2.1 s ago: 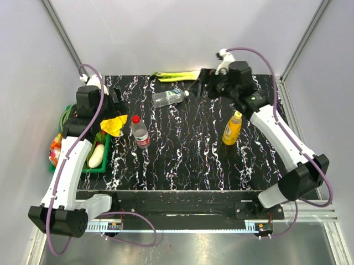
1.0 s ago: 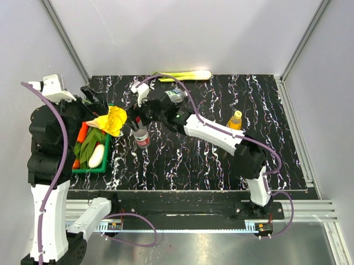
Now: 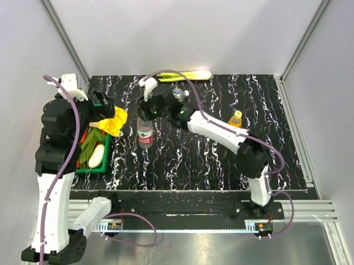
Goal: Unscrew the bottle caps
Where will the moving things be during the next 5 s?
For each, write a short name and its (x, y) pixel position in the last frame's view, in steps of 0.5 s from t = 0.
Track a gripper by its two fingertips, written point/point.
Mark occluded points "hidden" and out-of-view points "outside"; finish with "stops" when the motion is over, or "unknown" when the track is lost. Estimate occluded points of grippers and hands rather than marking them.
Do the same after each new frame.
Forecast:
clear plastic bottle with red label: (145, 131) (163, 120) (180, 113) (178, 115) (177, 116) (175, 117) (170, 120) (156, 124) (152, 123) (153, 124) (156, 125)
red bottle cap: (143, 114) (169, 98) (192, 90) (190, 91) (188, 92) (187, 93) (183, 95) (171, 98) (164, 96) (166, 98) (169, 99)
robot's left gripper: (90, 100)/(113, 98) (121, 103)/(139, 104) (151, 113)/(160, 116) (165, 123)/(173, 127) (175, 129)/(181, 133) (175, 129)/(179, 132) (167, 133)/(173, 137) (150, 134)/(159, 138) (145, 133)/(154, 137) (146, 134)/(156, 138) (150, 133)/(159, 137)
robot's right gripper: (138, 113)/(144, 110) (182, 82)/(186, 82) (185, 88)/(189, 88) (181, 91)/(184, 92) (181, 91)/(183, 92) (180, 90)/(184, 92) (182, 83)/(190, 87) (183, 87)/(190, 93) (174, 93)/(182, 97) (168, 95)/(176, 100) (165, 94)/(172, 98)

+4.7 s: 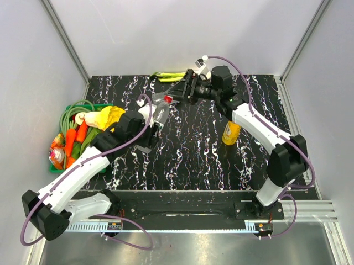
clear plastic bottle with red label: (155, 125) (157, 124) (159, 123) (159, 123) (159, 124) (161, 126) (164, 129) (166, 130) stops
red bottle cap: (168, 99) (171, 98) (172, 98) (171, 97) (171, 98) (172, 100) (174, 103) (177, 103) (180, 102) (181, 100) (183, 100)
robot's left gripper: (148, 135)/(158, 139) (151, 134)/(160, 138) (153, 133)/(162, 137) (152, 132)/(161, 137) (150, 132)/(160, 137) (152, 135)/(162, 139) (158, 138)/(167, 142) (163, 140)/(171, 143) (167, 138)/(172, 141) (171, 138)/(172, 142) (172, 139)/(172, 143)
robot's right gripper: (166, 93)/(173, 98) (164, 94)/(170, 98) (162, 93)/(166, 96) (162, 93)/(166, 96) (162, 94)/(165, 96) (163, 96)/(166, 98) (166, 98)/(169, 100) (168, 99)/(171, 100) (171, 97)/(173, 97) (171, 94)/(173, 94) (173, 94)/(173, 93)

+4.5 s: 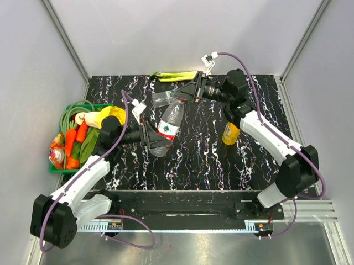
clear plastic bottle with red label: (169, 129) (169, 129) (169, 130) (165, 126) (158, 122) (152, 120) (154, 122) (154, 121) (155, 123) (157, 129) (161, 133)
red bottle cap: (181, 99) (183, 101) (185, 102) (179, 97) (169, 94) (162, 91) (166, 95) (165, 94) (166, 95) (168, 102) (171, 105)
robot's left gripper: (171, 138)/(172, 142) (172, 139)/(172, 142) (171, 141)/(172, 145) (166, 136)/(170, 141) (154, 131)/(162, 135) (145, 130)/(155, 133) (146, 131)/(156, 135) (144, 130)/(155, 133) (145, 130)/(155, 134) (147, 136)/(157, 140) (157, 142)/(166, 145)
robot's right gripper: (171, 94)/(173, 94) (173, 94)/(173, 93) (181, 80)/(181, 81) (179, 83)/(185, 86) (176, 88)/(184, 92) (165, 87)/(172, 91) (159, 88)/(167, 93) (159, 89)/(166, 93) (161, 92)/(163, 94) (162, 99)/(164, 101) (166, 103)/(169, 105)

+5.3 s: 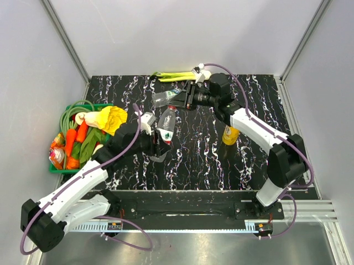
clear plastic bottle with red label: (165, 134) (167, 135) (169, 136) (171, 136) (170, 133) (160, 129) (159, 128) (162, 129) (164, 130) (165, 132) (167, 133)
red bottle cap: (172, 106) (174, 104) (176, 103) (177, 102) (177, 100) (166, 97) (167, 98) (173, 101) (175, 103) stops
robot's left gripper: (163, 144)/(171, 147) (173, 145)/(177, 149) (177, 147)/(178, 153) (177, 146)/(178, 152) (176, 145)/(178, 151) (161, 138)/(167, 142) (153, 136)/(162, 140) (155, 138)/(165, 142) (156, 139)/(165, 143) (156, 139)/(165, 144) (162, 143)/(170, 146)
robot's right gripper: (167, 104)/(169, 105) (168, 101)/(169, 100) (172, 102)/(171, 100) (176, 105)/(171, 100) (180, 98)/(176, 94) (178, 95)/(179, 94) (176, 93)/(181, 96) (169, 97)/(177, 102) (171, 99)/(174, 101) stops

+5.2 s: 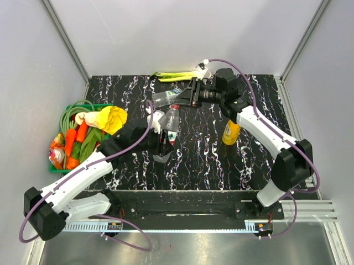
clear plastic bottle with red label: (168, 134) (175, 137) (176, 142) (176, 140) (167, 130) (147, 118) (137, 115) (139, 117) (141, 119) (143, 122) (158, 126)
red bottle cap: (175, 105) (179, 103) (182, 98) (188, 100) (189, 106) (178, 116) (165, 126) (166, 138) (166, 143) (165, 141) hidden
robot's left gripper: (167, 145)/(174, 148) (182, 150)/(184, 154) (184, 157)/(184, 163) (184, 159)/(185, 164) (172, 145)/(176, 147) (152, 128)/(158, 131) (145, 124)/(151, 128) (147, 127)/(153, 131) (149, 129)/(154, 132) (151, 132)/(156, 136) (167, 137)/(169, 141)
robot's right gripper: (172, 102)/(174, 103) (175, 101)/(176, 100) (181, 99)/(180, 97) (185, 98)/(186, 95) (188, 108)/(189, 106) (177, 115)/(179, 114) (160, 125)/(162, 124) (162, 135)/(171, 135) (161, 129)/(172, 128) (170, 103)/(178, 98) (169, 100)/(172, 95)

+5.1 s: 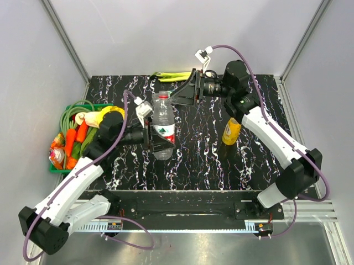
clear plastic bottle with red label: (163, 127) (171, 131) (172, 132) (175, 133) (174, 130) (162, 127) (148, 126) (143, 124) (147, 128) (155, 138) (157, 143)
red bottle cap: hidden hidden hidden hidden (165, 141) hidden (165, 141) (165, 141) (165, 141) (169, 139) (178, 136)
robot's left gripper: (173, 140)/(175, 145) (179, 143)/(181, 147) (177, 139)/(183, 148) (169, 133)/(178, 140) (145, 124)/(159, 131) (136, 115)/(153, 123) (134, 118)/(151, 126) (130, 120)/(147, 126) stops
robot's right gripper: (168, 100)/(170, 95) (166, 102)/(166, 100) (166, 103)/(166, 101) (169, 107)/(171, 106) (174, 105)/(177, 102) (154, 111)/(157, 107) (137, 114)/(140, 109) (134, 112)/(137, 107) (133, 116)/(143, 102) (132, 101)/(145, 85) (137, 105)/(150, 89)

